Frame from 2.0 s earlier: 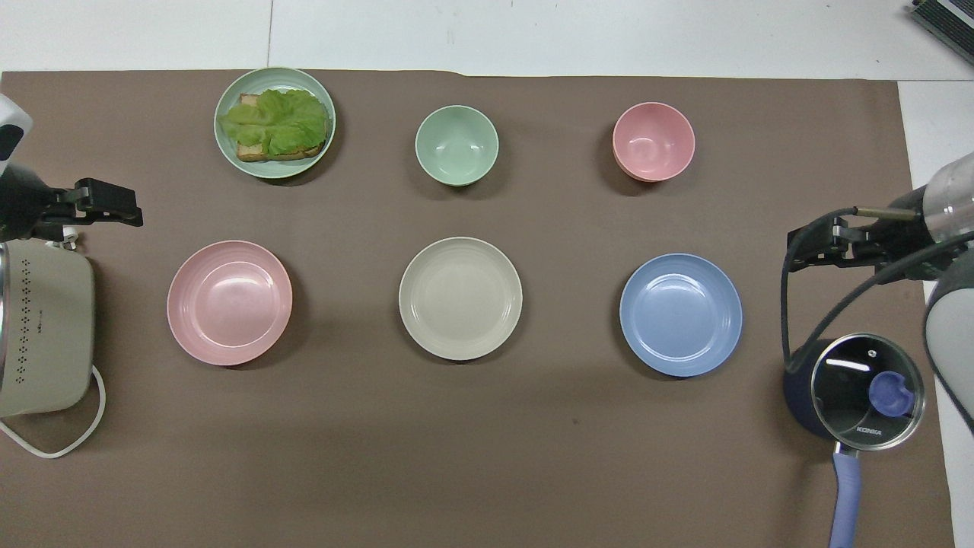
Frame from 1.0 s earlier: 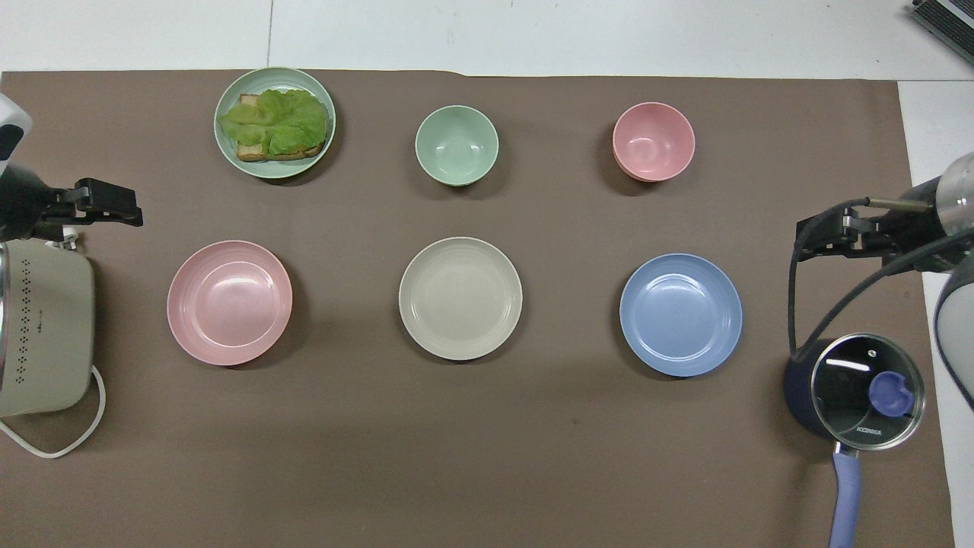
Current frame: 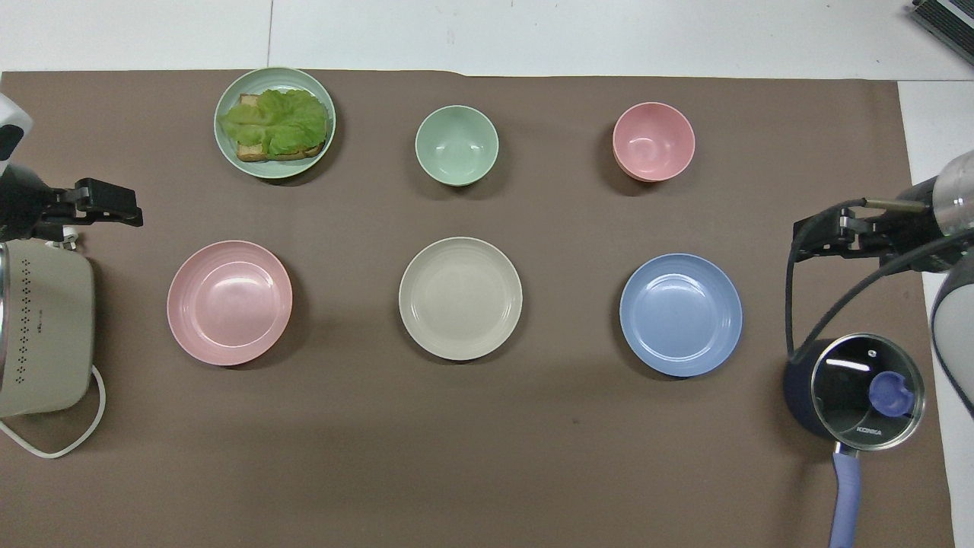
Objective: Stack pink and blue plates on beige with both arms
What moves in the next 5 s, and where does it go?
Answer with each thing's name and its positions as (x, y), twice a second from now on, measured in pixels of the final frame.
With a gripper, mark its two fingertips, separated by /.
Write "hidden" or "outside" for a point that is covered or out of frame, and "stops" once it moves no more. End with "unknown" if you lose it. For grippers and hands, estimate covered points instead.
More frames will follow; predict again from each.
pink plate: (230, 303) (230, 303) (230, 303) (230, 303) (233, 303) (256, 301) (295, 293) (404, 290) (460, 298) stops
robot's left gripper: (134, 216)/(59, 231) (154, 260)/(86, 275) (192, 287)/(137, 303) (202, 308)/(149, 324) (190, 320)/(170, 326) (175, 325)/(172, 326) (194, 314)/(191, 315) (357, 306)/(354, 308) (412, 315)/(392, 323) (323, 269)/(271, 290) (197, 246)/(129, 256)
robot's right gripper: (881, 264)/(798, 252) (881, 262)/(798, 250) (880, 262)/(796, 251) (879, 262)/(795, 251) (876, 263)/(793, 251) (876, 263)/(793, 251) (876, 263)/(793, 251) (876, 263)/(793, 251) (874, 263)/(793, 252) (859, 255)/(781, 248) (801, 274)/(744, 267)

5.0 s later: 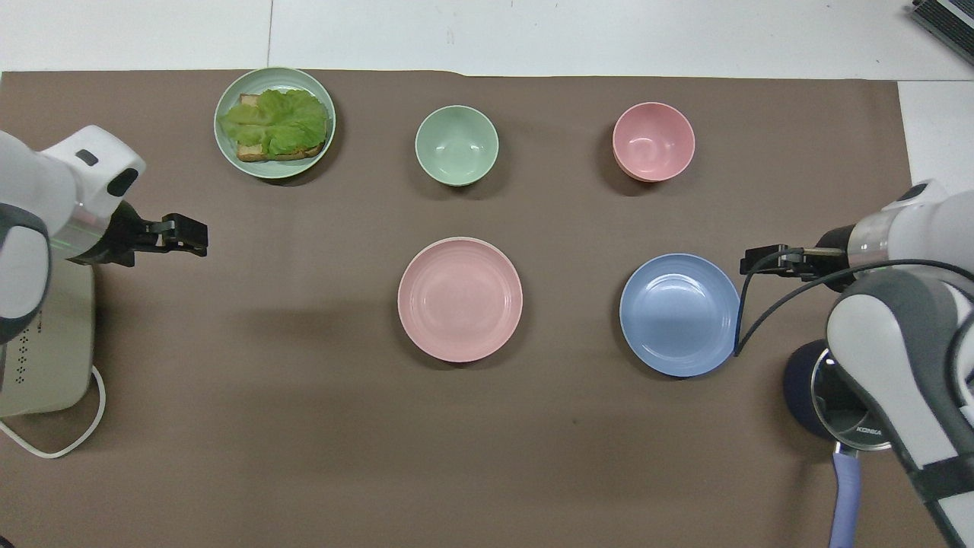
blue plate: (680, 314) (680, 314) (677, 312) (660, 300) (597, 282) (489, 281) (461, 291) stops
robot's left gripper: (198, 247)/(131, 257) (155, 229)/(77, 234) stops
robot's right gripper: (802, 273)/(744, 267) (756, 298)/(716, 293) (742, 310)/(721, 307) (732, 312)/(730, 311) (650, 291)/(648, 291) (547, 298)/(545, 297) (524, 307)/(522, 306) (534, 308)/(511, 300) (576, 295)/(527, 280) (749, 272)/(684, 252) (904, 264)/(821, 248)

